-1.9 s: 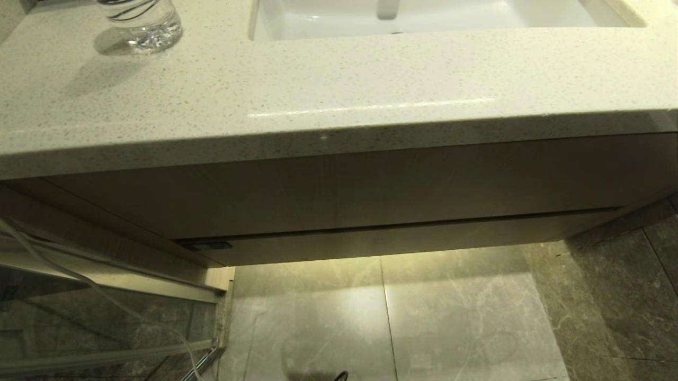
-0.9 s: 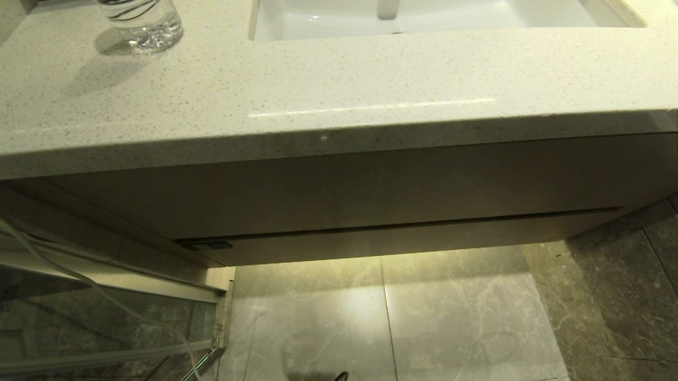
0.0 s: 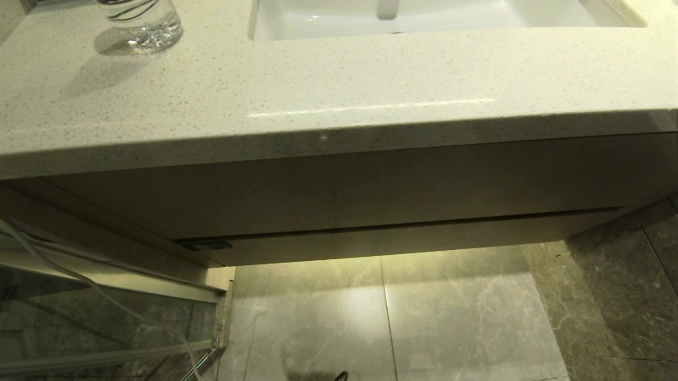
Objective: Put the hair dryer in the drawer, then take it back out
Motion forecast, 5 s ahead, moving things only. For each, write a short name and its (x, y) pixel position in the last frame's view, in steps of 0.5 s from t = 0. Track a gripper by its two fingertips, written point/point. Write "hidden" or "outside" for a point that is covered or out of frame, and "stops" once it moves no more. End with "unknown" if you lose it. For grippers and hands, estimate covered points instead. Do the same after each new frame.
robot's right gripper: outside outside outside outside outside (576, 374)/(575, 372) (516, 344)/(515, 342) (491, 347)/(483, 319) (467, 336)/(457, 284) (456, 311)/(456, 252) (465, 312)/(472, 254)

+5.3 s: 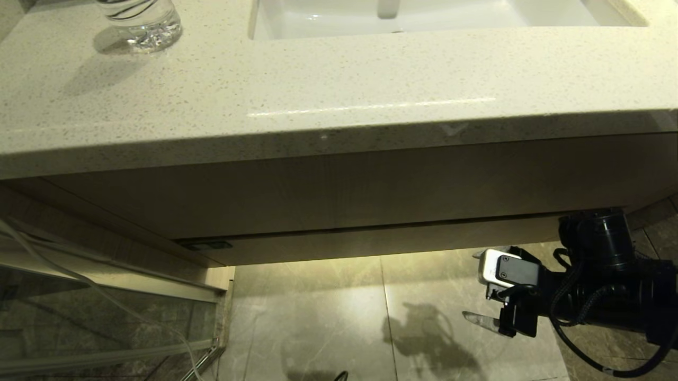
robot's right gripper: (463, 312)/(471, 254) (445, 283)/(458, 230) (440, 272)/(453, 220) (439, 272)/(448, 218) (440, 277)/(446, 223) (441, 292)/(444, 235) (446, 309)/(447, 248) (444, 311)/(445, 252) (453, 323)/(452, 263) (465, 325)/(466, 266) (477, 314)/(481, 259)

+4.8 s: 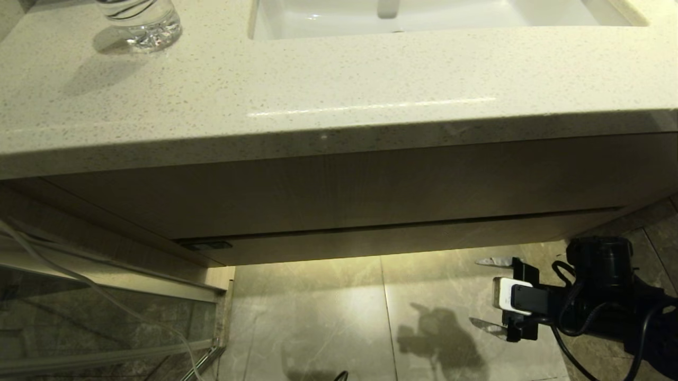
robot's right gripper: (471, 318)/(474, 261) (483, 306)/(490, 254) (474, 286)/(483, 237) (469, 283)/(476, 235) (462, 274)/(470, 228) (457, 270)/(466, 225) (457, 265)/(468, 221) (456, 263)/(466, 219) (451, 264)/(461, 220) stops

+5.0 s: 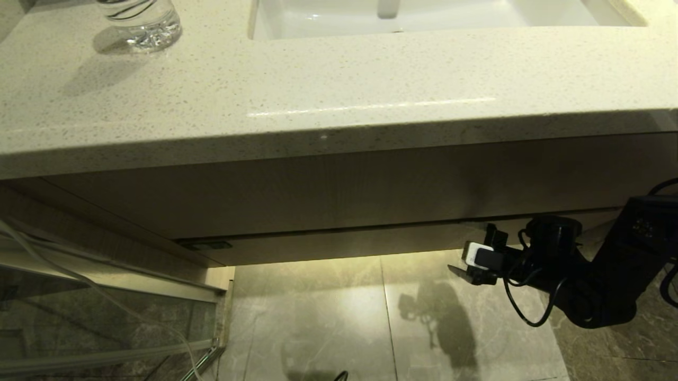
wooden vanity drawer: (398, 237) (398, 237) (398, 237) (398, 237) (398, 237) (398, 238) (399, 240) (400, 246) (402, 259) (403, 261) (401, 256)
robot's right gripper: (449, 265)/(459, 222) (453, 262)/(464, 219) (453, 261)/(464, 217) (450, 260)/(461, 218) (449, 264)/(460, 223) (450, 272)/(460, 230) (455, 280)/(463, 237) (460, 287)/(465, 243) (465, 296)/(467, 250) (468, 295)/(469, 248) (483, 300)/(483, 252)

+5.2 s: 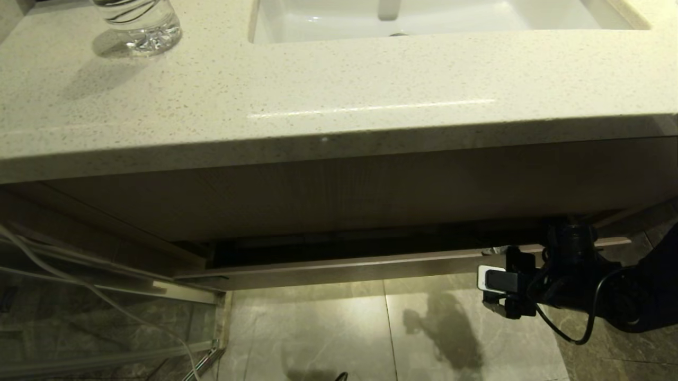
wooden vanity drawer: (400, 252) (401, 251) (402, 255) (402, 259) (403, 267) (406, 279) (408, 295) (411, 306) (412, 312) stops
robot's right gripper: (483, 302)/(482, 253) (486, 302)/(485, 253) (489, 305)/(488, 255) (503, 315)/(499, 261) (517, 307)/(515, 249) (542, 302)/(542, 261) (595, 287)/(596, 285) outside outside outside outside

